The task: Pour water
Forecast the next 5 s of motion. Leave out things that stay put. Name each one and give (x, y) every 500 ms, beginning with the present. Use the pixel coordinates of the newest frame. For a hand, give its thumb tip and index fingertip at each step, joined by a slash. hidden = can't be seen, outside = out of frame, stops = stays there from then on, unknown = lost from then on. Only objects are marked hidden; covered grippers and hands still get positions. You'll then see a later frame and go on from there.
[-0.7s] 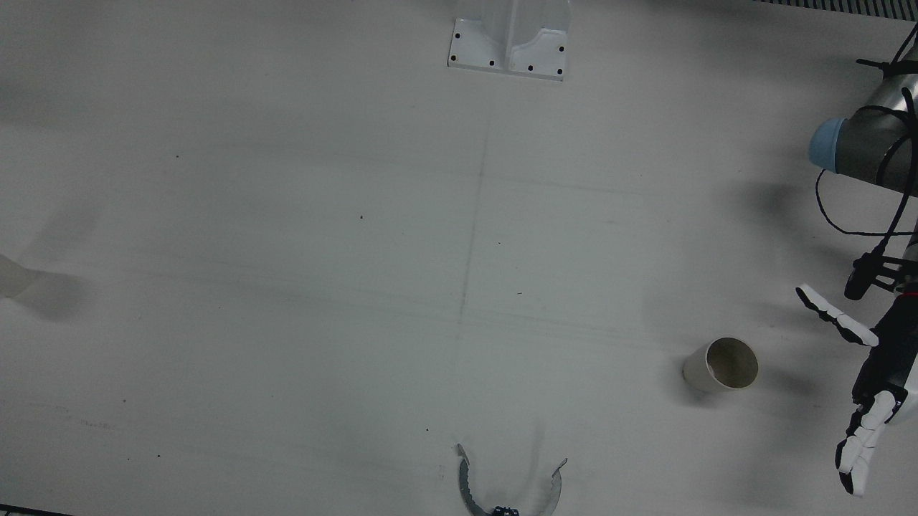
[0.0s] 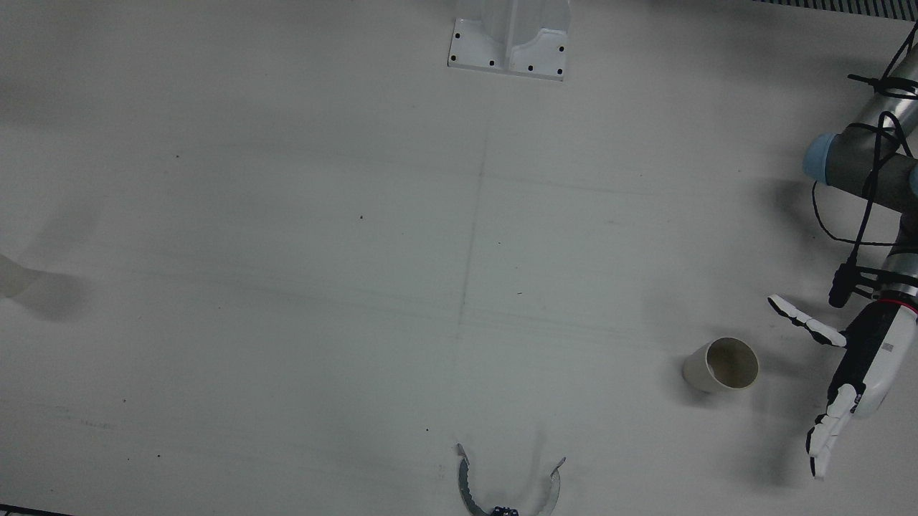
beige cup: (720, 365) (720, 365) (720, 365) (720, 365) (719, 365) (718, 365) (718, 366) (720, 368) (729, 363) (740, 357) (752, 351)
right robot hand: (770, 297)/(813, 456) (750, 297)/(786, 451) (729, 297)/(758, 446) (713, 298)/(736, 443) (707, 302)/(729, 445) (701, 305)/(722, 447) (696, 318)/(715, 430) (691, 337)/(710, 403) (697, 336)/(719, 393) (707, 330)/(732, 389) (716, 323)/(746, 385)

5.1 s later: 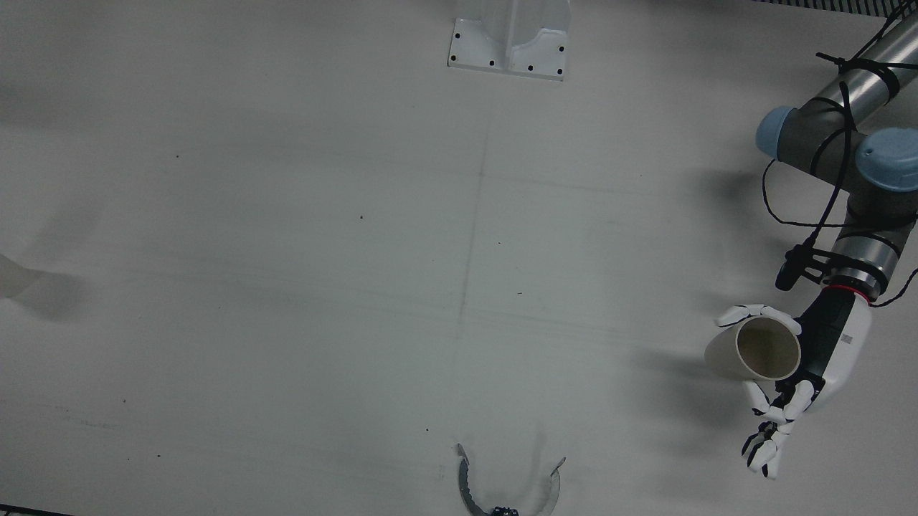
beige cup: (753, 350) (763, 343) (774, 336) (788, 329) (857, 316) (892, 309) (895, 308) (895, 308) (895, 308) (890, 314) (889, 317)
right robot hand: (717, 322)/(747, 384) (727, 316)/(758, 378) (737, 309)/(769, 371) (751, 302)/(785, 365) (823, 290)/(865, 352) (861, 283)/(907, 345) (865, 281)/(912, 343) (864, 281)/(912, 343) (864, 281)/(911, 343) (859, 288)/(904, 348) (857, 291)/(902, 352)
left robot hand: outside outside outside outside (37, 222)/(0, 297) (32, 218)/(0, 291) (22, 209)/(0, 280) (16, 205)/(0, 276) (9, 202)/(0, 273) (19, 218)/(0, 286) (29, 229)/(0, 294)

